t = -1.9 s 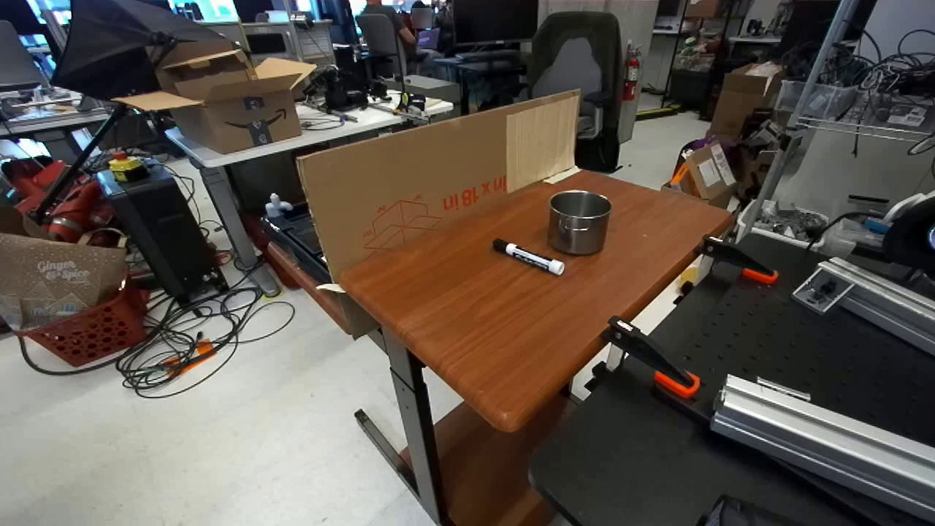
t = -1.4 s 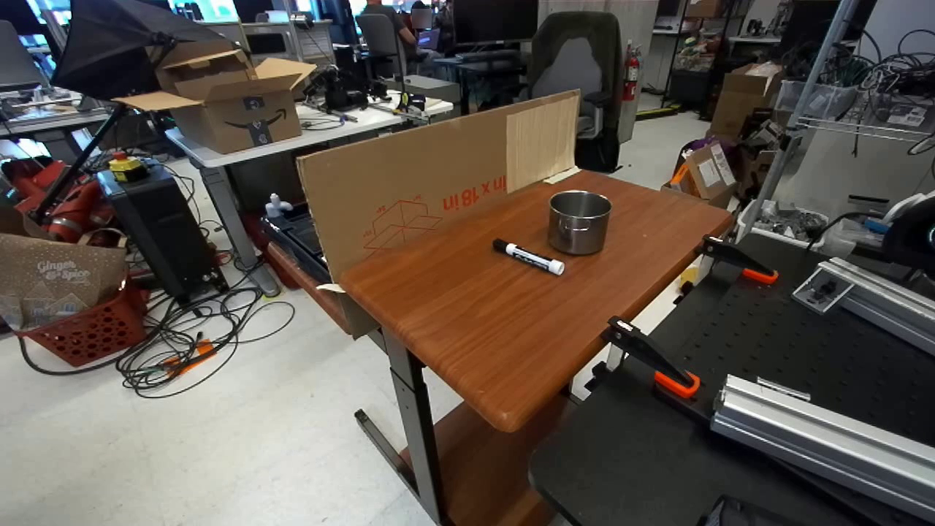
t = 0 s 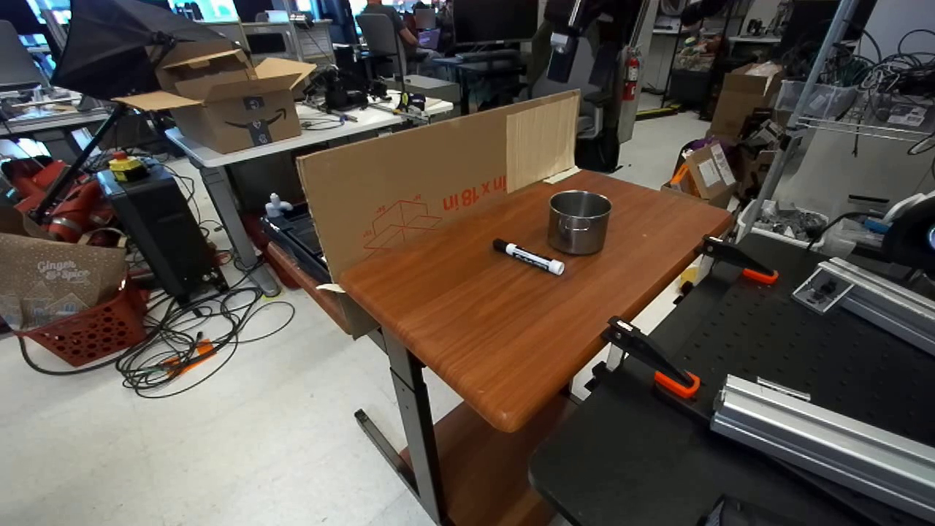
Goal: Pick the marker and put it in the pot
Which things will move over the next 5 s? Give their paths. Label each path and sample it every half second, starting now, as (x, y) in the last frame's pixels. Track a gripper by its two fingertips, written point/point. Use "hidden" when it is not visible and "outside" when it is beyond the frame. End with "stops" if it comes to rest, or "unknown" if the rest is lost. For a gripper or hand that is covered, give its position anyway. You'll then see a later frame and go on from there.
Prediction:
gripper: (598, 84)/(562, 80) (561, 131)/(523, 129) (536, 168)/(497, 169) (527, 197)/(489, 201) (529, 228)/(490, 235) (530, 236)/(490, 246) (531, 237)/(491, 250) (530, 237)/(489, 250) (521, 230)/(480, 242) (525, 231)/(486, 245) (522, 248)/(494, 262)

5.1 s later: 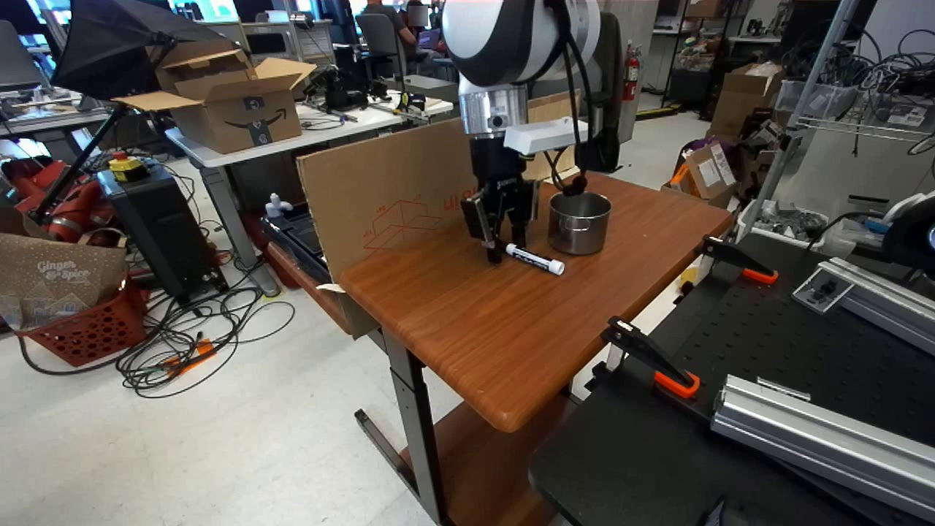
white marker with black cap: (527, 257) (520, 252) (514, 240) (526, 192) (548, 143) (590, 127) (593, 133) (587, 151) (579, 166) (568, 175) (568, 188)
gripper: (520, 250)/(497, 262) (511, 252)/(503, 255) (496, 234)/(488, 238) (491, 182)/(484, 187) (529, 131)/(522, 137) (573, 110)/(565, 117) (577, 111)/(569, 117) (573, 123)/(563, 129) (568, 142)/(558, 148) (557, 153)/(547, 157) (552, 175)/(542, 180)

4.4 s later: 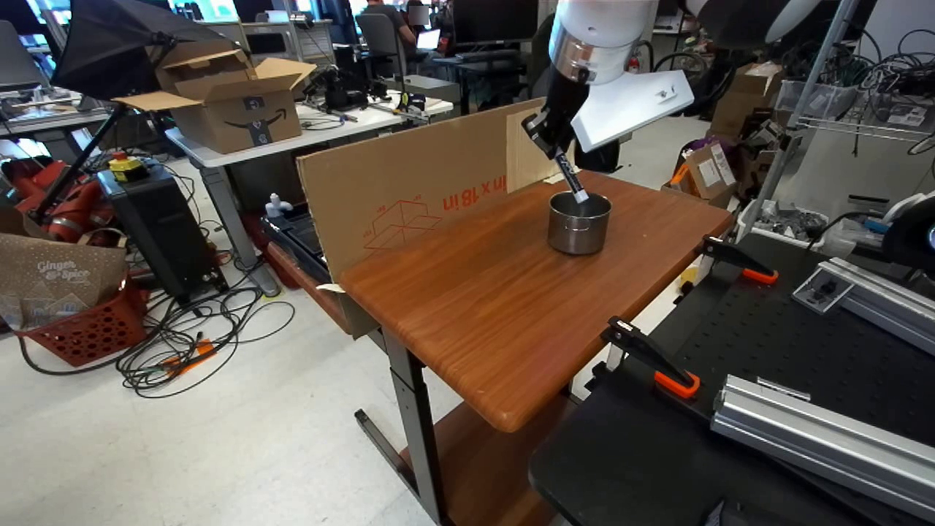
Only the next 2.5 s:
white marker with black cap: (568, 172) (568, 186) (568, 199) stops
gripper: (558, 148)/(548, 153) (552, 172)/(543, 177) (561, 173)/(531, 187) (567, 162)/(521, 183) (551, 133)/(503, 152) (550, 131)/(503, 151)

